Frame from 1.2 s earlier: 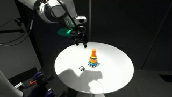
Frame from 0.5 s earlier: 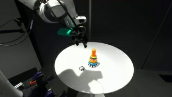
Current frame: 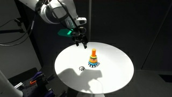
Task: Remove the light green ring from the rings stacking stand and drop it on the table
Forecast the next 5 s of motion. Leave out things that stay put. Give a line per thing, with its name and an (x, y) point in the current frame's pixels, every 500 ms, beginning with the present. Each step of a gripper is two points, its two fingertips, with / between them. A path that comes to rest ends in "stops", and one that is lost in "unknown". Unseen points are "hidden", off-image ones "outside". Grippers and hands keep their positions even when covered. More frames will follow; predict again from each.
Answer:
gripper: (86, 48)/(78, 46) (87, 47)/(80, 45) (88, 50)/(82, 47) (89, 53)/(84, 49) (90, 54)/(85, 50) (91, 55)/(86, 51) (92, 55)/(88, 52) (93, 56)/(88, 53) (94, 57)/(90, 53) (95, 58)/(91, 54) (95, 58)/(92, 55)

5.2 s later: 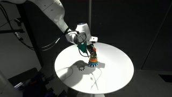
light green ring: (93, 56) (93, 53) (93, 50) (91, 48) (85, 51) (80, 57) (76, 63) (75, 67) (74, 76) (72, 77) (72, 77)
gripper: (95, 58)/(92, 55) (96, 55)/(92, 52) (95, 53)/(91, 50) (93, 51)/(89, 48) (87, 54)/(83, 52) (82, 60)/(77, 57) (77, 67)/(73, 63) (77, 70)/(72, 67) (78, 72)/(72, 68) (77, 72)/(71, 68) (78, 67)/(71, 63)

